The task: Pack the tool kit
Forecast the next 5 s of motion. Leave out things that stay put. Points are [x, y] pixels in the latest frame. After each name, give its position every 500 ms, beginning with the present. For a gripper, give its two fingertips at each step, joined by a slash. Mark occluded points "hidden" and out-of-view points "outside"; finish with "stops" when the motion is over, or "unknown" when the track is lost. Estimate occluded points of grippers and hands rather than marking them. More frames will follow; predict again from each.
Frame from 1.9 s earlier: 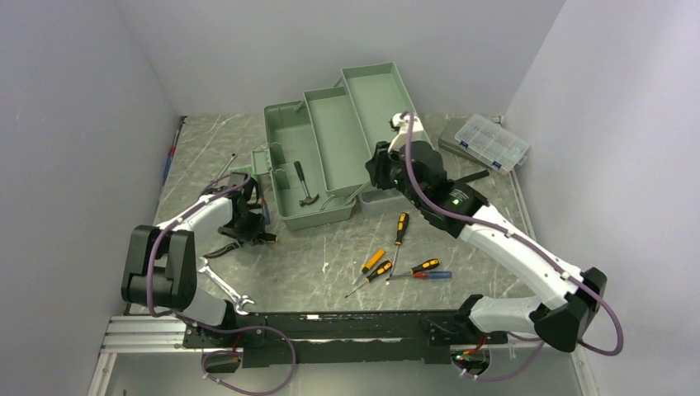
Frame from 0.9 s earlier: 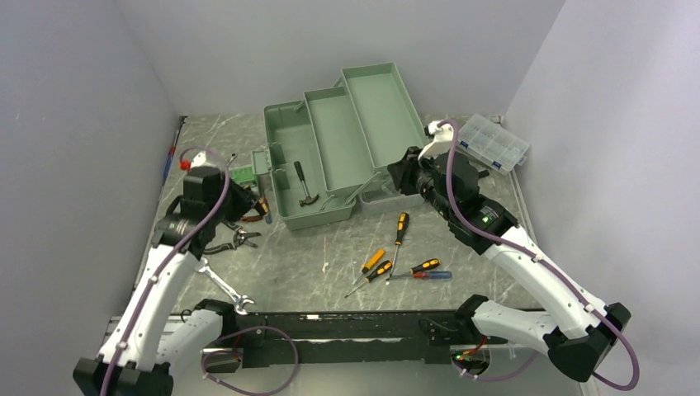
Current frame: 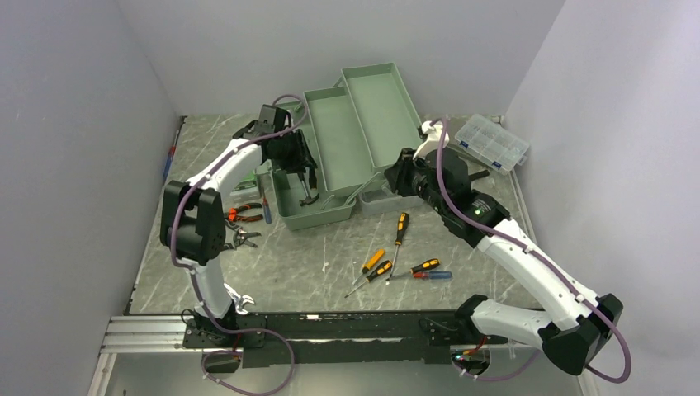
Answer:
blue and red screwdriver: [423, 276] [423, 276] [423, 276] [423, 276] [423, 276] [423, 279] [425, 278] [418, 244] [380, 179] [345, 140] [336, 146]
robot's left gripper: [307, 170]/[316, 166] [293, 161]/[307, 158] [267, 197]/[295, 199] [276, 209]/[301, 218] [275, 211]/[299, 223] [270, 205]/[295, 222] [270, 206]/[295, 223] [269, 205]/[294, 223] [267, 204]/[293, 221] stops
robot's right gripper: [387, 171]/[394, 170] [397, 208]/[409, 210] [404, 231]/[428, 242] [426, 253]/[444, 270] [441, 264]/[451, 279] [445, 268]/[451, 278] [446, 272]/[448, 273] [436, 223]/[437, 224] [380, 149]/[382, 149] [339, 110]/[341, 110] [330, 120]/[332, 119]

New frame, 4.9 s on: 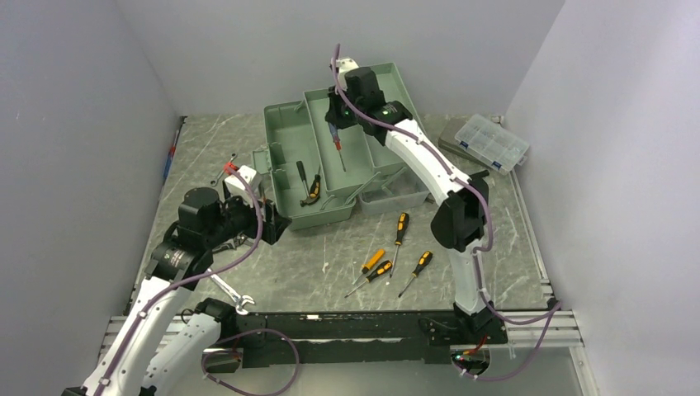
blue and red screwdriver: [337, 144] [329, 156] [325, 162] stops
small clear box with green label: hidden hidden [243, 180] [243, 180] [243, 180] [243, 183] [241, 182] [237, 188] [227, 182] [260, 170] [288, 170]
robot's left gripper: [263, 204]/[291, 218] [255, 204]/[284, 215] [222, 202]/[255, 198] [221, 188]/[253, 182] [231, 195]/[260, 192] [229, 196]/[258, 194] [231, 192]/[260, 189] [232, 191]/[257, 187] [216, 188]/[243, 180] [234, 176]/[260, 168] [281, 180]/[303, 172]
robot's right gripper: [330, 118]/[332, 117] [323, 126]/[339, 121] [334, 123]/[364, 115] [361, 149]/[393, 139] [375, 149]/[407, 138] [376, 152]/[408, 141] [373, 153]/[405, 143] [372, 154]/[403, 143] [370, 155]/[401, 144] [367, 156]/[398, 146] [365, 157]/[396, 147]

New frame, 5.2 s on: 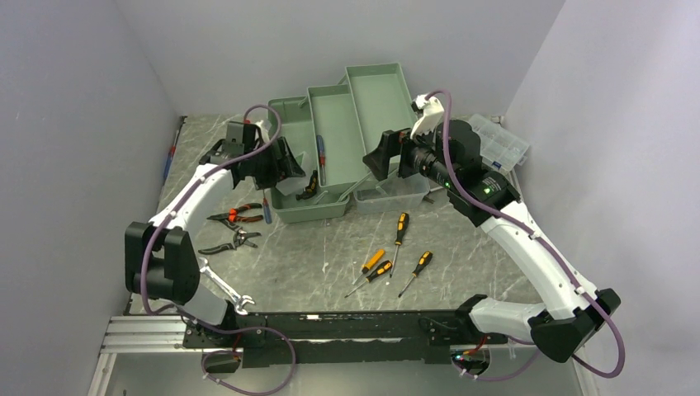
small clear box with green label: [292, 175] [298, 189] [301, 195] stops
black and yellow screwdriver: [371, 277] [371, 277] [371, 277] [371, 277] [371, 277] [370, 277] [367, 274] [362, 266] [339, 238] [329, 190] [342, 142]
robot's left gripper: [282, 183]/[303, 174] [281, 176]/[306, 166] [254, 183]/[284, 179] [239, 203]/[271, 204] [238, 204]/[269, 208] [242, 203]/[273, 208] stops
robot's right gripper: [365, 157]/[395, 148] [369, 166]/[400, 158] [398, 193]/[429, 203] [410, 230]/[434, 251] [390, 254]/[406, 269] [382, 260]/[394, 272] [380, 262]/[386, 269] [376, 249]/[382, 255] [346, 225]/[354, 227] [306, 154]/[314, 153] [337, 121]/[344, 121]

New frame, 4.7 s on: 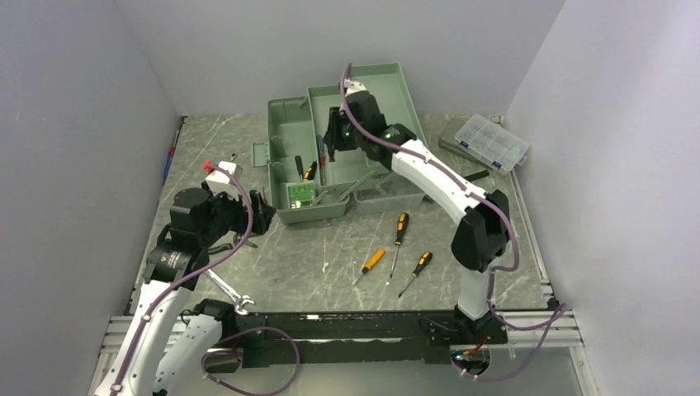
black and yellow screwdriver: [331, 160] [345, 144] [345, 158] stops
black and yellow screwdriver: [416, 272] [416, 272] [416, 272] [416, 272] [416, 272] [416, 272] [417, 270] [421, 200] [411, 124] [392, 116] [393, 126]
robot's left gripper: [244, 201]/[274, 208] [244, 201]/[275, 208] [244, 201]/[275, 208] [245, 202]/[275, 208] [246, 202]/[276, 209] [247, 203]/[277, 210] [254, 203]/[282, 211] [309, 225]/[333, 239] [344, 250]/[368, 270] [354, 244]/[378, 264] [355, 248]/[379, 268]
robot's right gripper: [325, 140]/[333, 139] [334, 117]/[343, 116] [333, 124]/[351, 122] [382, 160]/[402, 159] [417, 212]/[437, 222] [424, 251]/[440, 265] [424, 259]/[425, 260] [430, 193]/[434, 195] [407, 98]/[414, 98] [384, 90]/[390, 89] [372, 116]/[384, 116]

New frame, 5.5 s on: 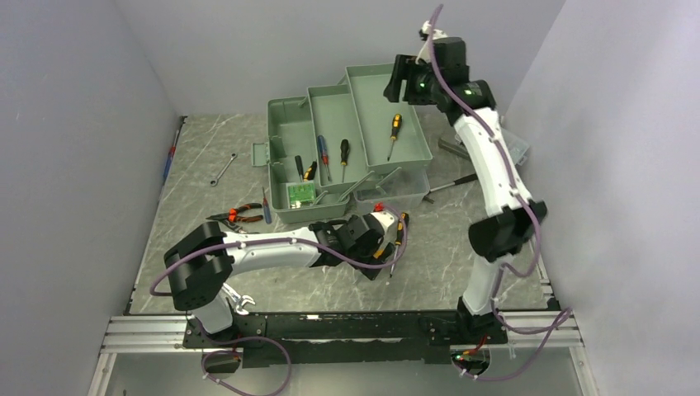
orange-handled screwdriver: [372, 260] hidden hidden hidden [317, 197] [301, 163] [294, 144] [306, 147] stops
robot's left gripper: [355, 249]/[378, 268] [364, 255]/[381, 269] [374, 261]/[375, 262] [366, 262]/[366, 262] [335, 207]/[335, 207] [288, 156]/[289, 156] [298, 138]/[298, 138] [291, 133]/[303, 128] [266, 128]/[292, 119] [203, 180]/[226, 162] [229, 228]/[241, 208]
robot's right gripper: [385, 93]/[409, 95] [420, 106]/[447, 108] [422, 108]/[448, 111] [426, 112]/[453, 115] [437, 115]/[464, 121] [437, 127]/[462, 134] [435, 156]/[459, 165] [413, 228]/[433, 239] [407, 226]/[425, 237] [405, 222]/[423, 233] [403, 223]/[422, 232]

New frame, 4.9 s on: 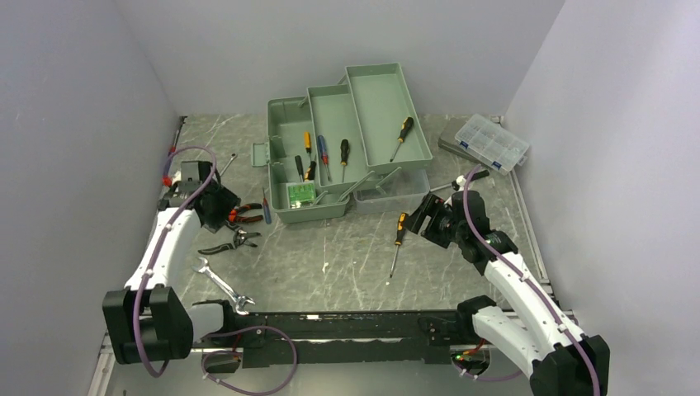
red and black pliers: [237, 214] [237, 214] [240, 214] [233, 210] [242, 210] [254, 218] stops
robot's left gripper: [224, 221]/[237, 204] [244, 229]/[252, 212] [248, 227]/[252, 217] [248, 222]/[249, 219] [211, 194]/[212, 191] [217, 189]/[218, 188] [234, 219]/[249, 203] [242, 224]/[259, 202] [249, 228]/[259, 215] [248, 226]/[255, 217] [253, 215]/[253, 215]
robot's right gripper: [403, 222]/[422, 232] [404, 225]/[424, 234] [406, 226]/[425, 235] [407, 226]/[427, 234] [407, 225]/[427, 234] [407, 225]/[427, 234] [400, 225]/[418, 231] [399, 224]/[417, 230] [399, 224]/[417, 230] [399, 224]/[417, 229] [380, 231]/[395, 232]

